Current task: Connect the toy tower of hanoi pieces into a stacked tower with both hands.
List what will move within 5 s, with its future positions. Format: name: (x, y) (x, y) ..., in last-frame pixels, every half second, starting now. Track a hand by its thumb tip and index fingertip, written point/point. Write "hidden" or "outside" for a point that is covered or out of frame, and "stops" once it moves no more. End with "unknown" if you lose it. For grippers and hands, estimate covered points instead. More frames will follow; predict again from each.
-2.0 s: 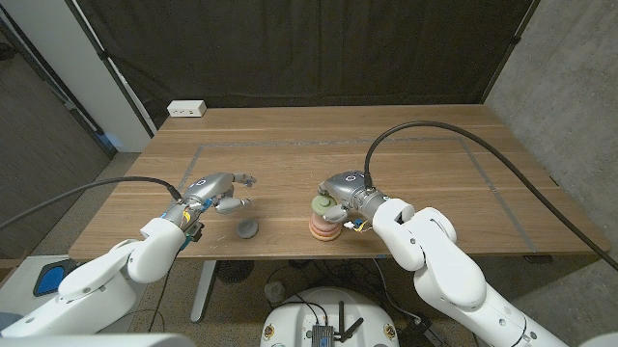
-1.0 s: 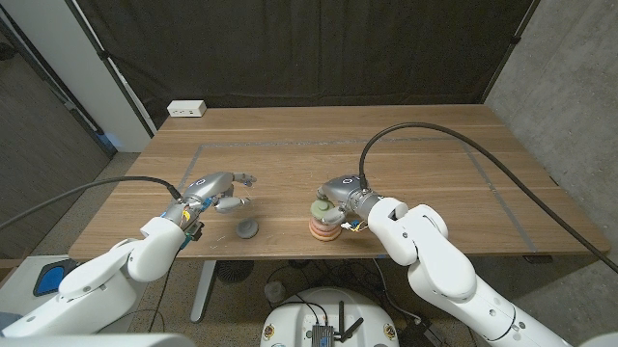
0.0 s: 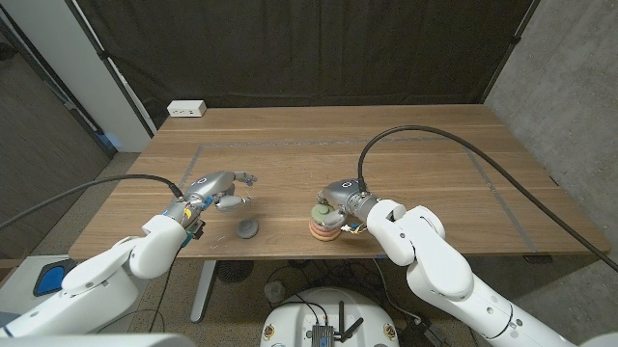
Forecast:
right robot hand: (323, 224)/(321, 201) (323, 226)/(322, 203) (324, 227)/(322, 204) (325, 227)/(323, 204) (327, 226)/(323, 202) (328, 226)/(324, 201) (330, 225)/(325, 198) (332, 223)/(328, 195) (340, 215)/(338, 187) (354, 204)/(353, 178) (369, 201)/(371, 175)

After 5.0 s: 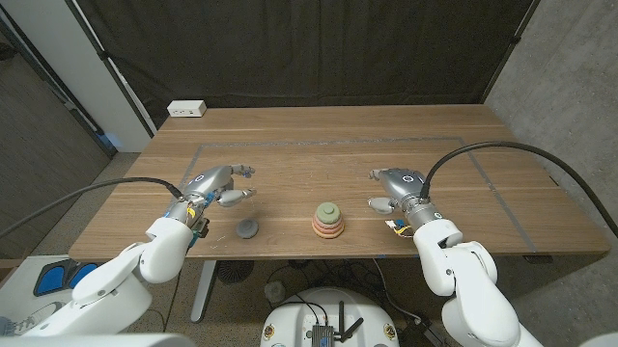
left robot hand: (255, 192)/(254, 171) (257, 191)/(256, 170) (258, 193)/(257, 171) (259, 196)/(259, 172) (254, 197)/(257, 175) (252, 201)/(260, 178) (248, 208)/(258, 188) (244, 218)/(254, 195) (239, 227)/(251, 200) (241, 230)/(248, 201) (242, 234)/(249, 203)
right robot hand: (369, 201)/(371, 175) (378, 201)/(380, 175) (383, 203)/(386, 178) (389, 205)/(392, 180) stops

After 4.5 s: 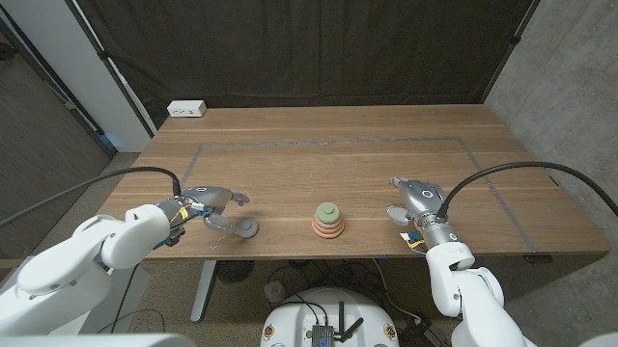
left robot hand: (241, 230)/(248, 201) (242, 234)/(249, 203) (243, 237)/(250, 205) (244, 240)/(250, 208) (245, 241)/(251, 212) (245, 242)/(251, 215) (244, 244)/(250, 217) (245, 243)/(250, 217) stops

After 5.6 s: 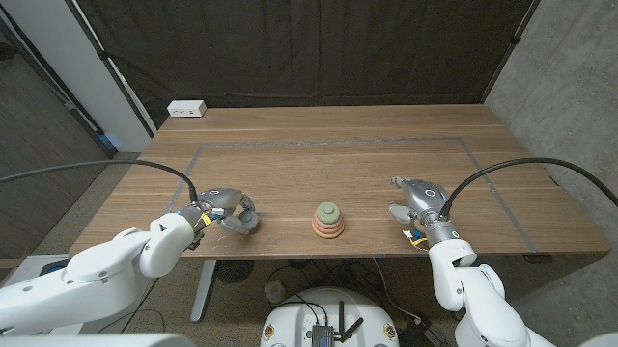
gray disc: (247, 220) (250, 213) (253, 207) (257, 200) (264, 195) (272, 189) (279, 186) (286, 184) (295, 185) (305, 188) (313, 191)
left robot hand: (245, 231)/(251, 209) (247, 224)/(254, 202) (250, 216)/(257, 196) (252, 209)/(261, 190) (258, 204)/(268, 185) (265, 198)/(276, 179) (271, 194)/(283, 176) (278, 192)/(290, 174) (287, 193)/(301, 176) (296, 195)/(312, 179) (306, 199)/(320, 183)
right robot hand: (390, 203)/(392, 180) (391, 203)/(393, 180) (394, 204)/(396, 181) (397, 205)/(399, 181) (399, 205)/(402, 181) (402, 205)/(404, 181) (403, 205)/(406, 182) (404, 207)/(406, 184) (404, 208)/(408, 185) (406, 209)/(409, 186) (408, 210)/(412, 187)

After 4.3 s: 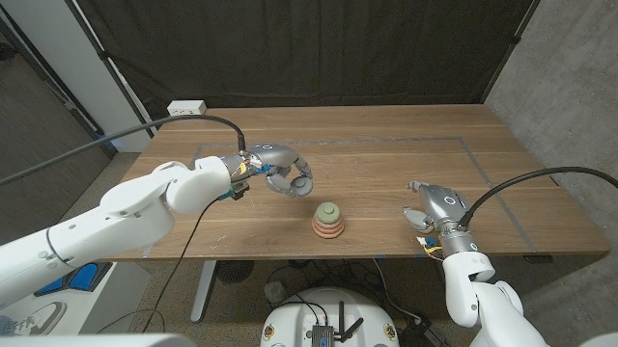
gray disc: (301, 186) (310, 190) (318, 193) (325, 197) (326, 201) (327, 203) stops
left robot hand: (293, 194)/(308, 177) (302, 197)/(317, 181) (311, 201)/(326, 186) (318, 205)/(332, 190) (320, 207)/(334, 193) (320, 210)/(335, 195) stops

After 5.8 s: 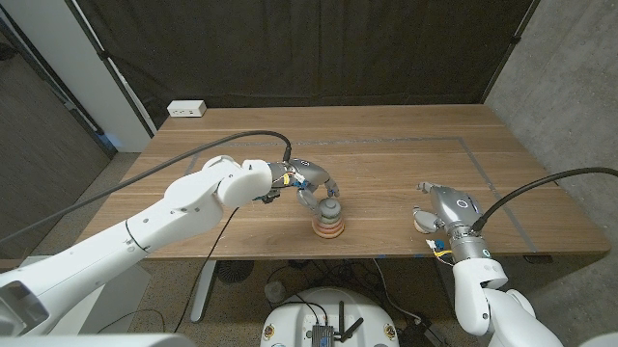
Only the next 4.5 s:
left robot hand: (320, 214)/(336, 196) (320, 214)/(334, 196) (314, 212)/(328, 193) (309, 211)/(322, 191) (302, 207)/(314, 188) (292, 204)/(301, 184) (278, 203)/(286, 181) (269, 204)/(274, 181) (262, 207)/(264, 183) (261, 207)/(262, 183)

